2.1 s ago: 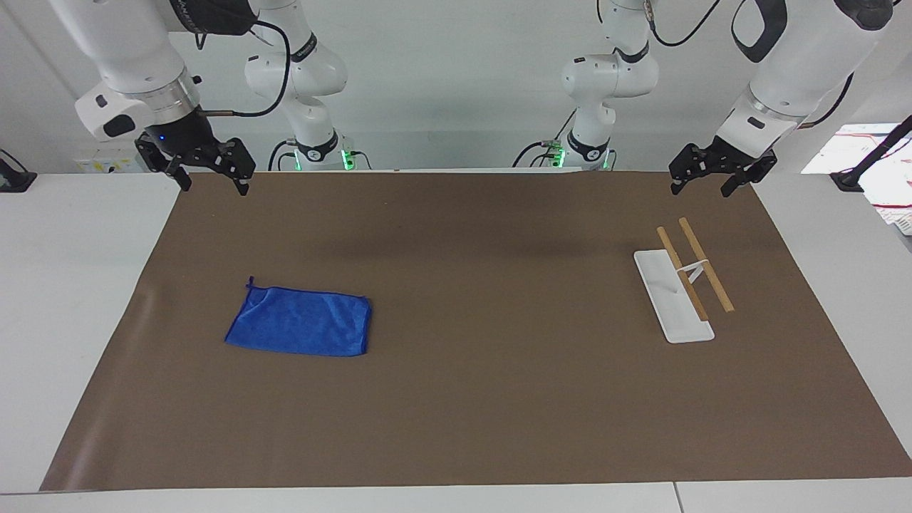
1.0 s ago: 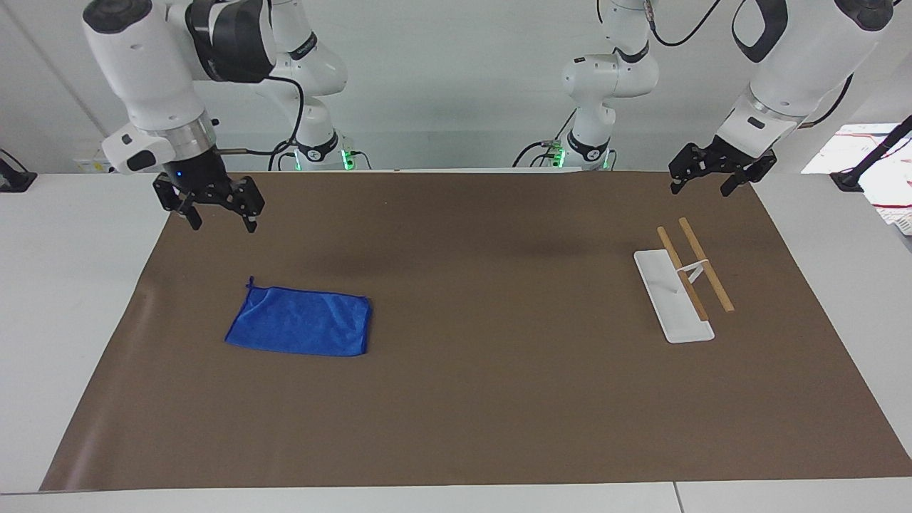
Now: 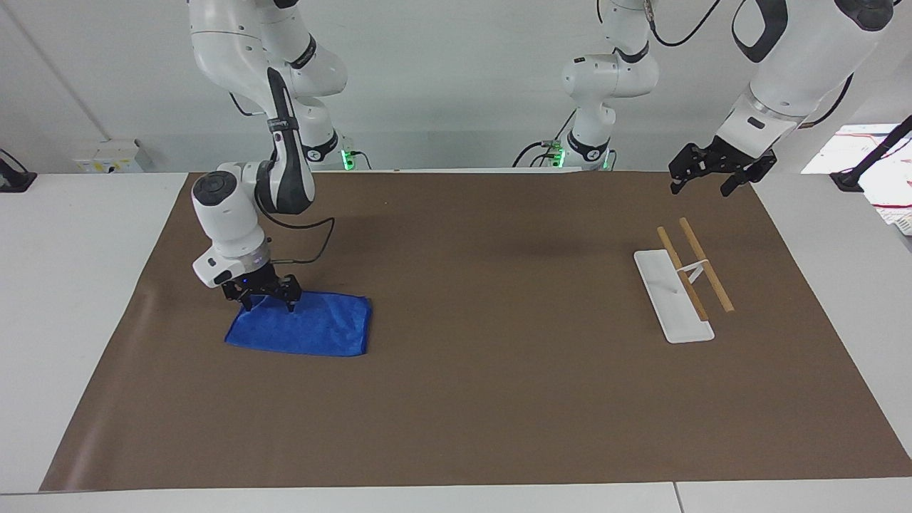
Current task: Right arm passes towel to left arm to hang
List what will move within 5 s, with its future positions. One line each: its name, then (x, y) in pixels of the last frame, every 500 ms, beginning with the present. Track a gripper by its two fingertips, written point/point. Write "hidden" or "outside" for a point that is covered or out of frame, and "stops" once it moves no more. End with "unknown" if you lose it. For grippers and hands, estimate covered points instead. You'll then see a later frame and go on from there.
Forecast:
blue towel: (301, 321) (299, 322) (300, 319) (329, 296) (419, 265) (500, 239) (541, 222) (554, 217) stops
robot's left gripper: (676, 190)/(723, 192) (676, 190)/(723, 192) (676, 190)/(722, 192) (677, 190)/(723, 191) (675, 192)/(719, 189) (642, 199)/(666, 180) (613, 210)/(612, 181) (590, 215)/(577, 186) (583, 220)/(566, 191) (578, 228)/(559, 198) (582, 239)/(561, 210)
robot's right gripper: (252, 309)/(291, 310) (257, 314)/(286, 314) (271, 307)/(273, 307) (303, 277)/(305, 277) (410, 249)/(412, 248) (516, 214)/(517, 213) (537, 204)/(538, 203) (561, 197)/(561, 196) stops

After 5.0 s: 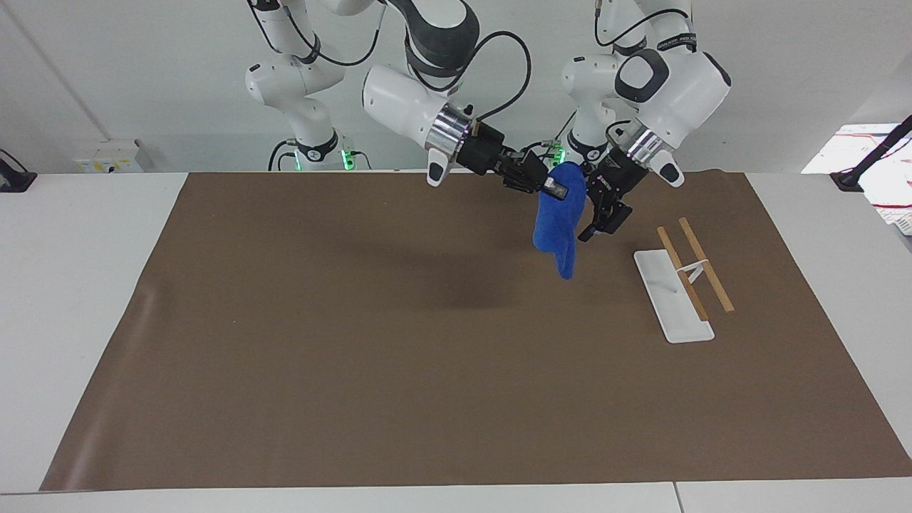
blue towel: (560, 217) (559, 218) (560, 216) (559, 234) (611, 256) (619, 252) (670, 255) (700, 249) (717, 250) (709, 256) (700, 259)
robot's left gripper: (582, 239)/(561, 210) (572, 237)/(564, 225) (570, 232)/(569, 231) (587, 233)/(586, 232) (619, 234)/(618, 233) (648, 234)/(648, 233) (708, 234)/(708, 233) (748, 231)/(748, 230) (777, 237)/(777, 236) (766, 243)/(765, 242) (760, 242)/(756, 237)
robot's right gripper: (565, 196)/(565, 195) (564, 196)/(565, 196) (564, 196)/(565, 196) (549, 210)/(558, 203) (481, 260)/(513, 238) (369, 297)/(411, 278) (290, 265)/(337, 257) (215, 187)/(265, 189) (180, 177)/(227, 184) (184, 180)/(232, 185) (184, 178)/(235, 184)

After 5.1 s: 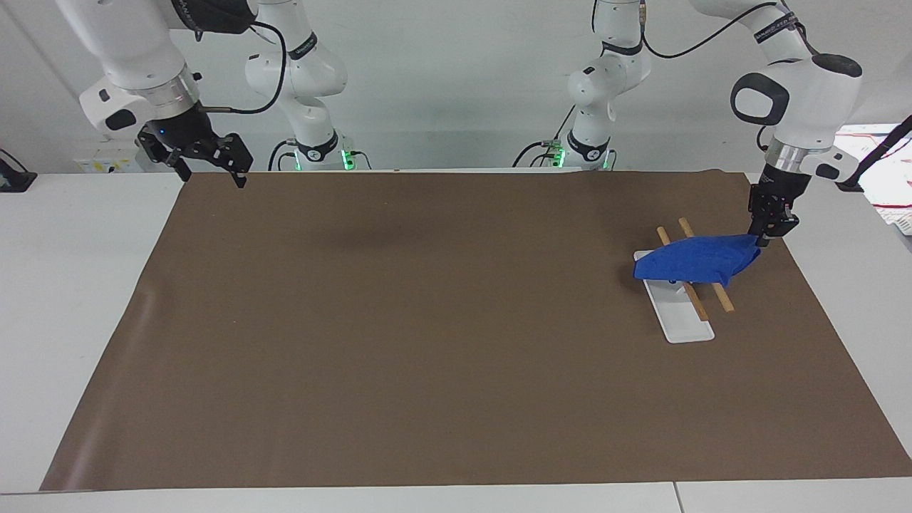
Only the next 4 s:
robot's left gripper: (762, 244)/(755, 234) (780, 244)/(762, 219) (734, 246)/(747, 225) (679, 235)/(714, 224) (652, 206)/(696, 203) (670, 200)/(715, 198) (678, 198)/(723, 196) (676, 194)/(720, 192) (681, 192)/(726, 190)

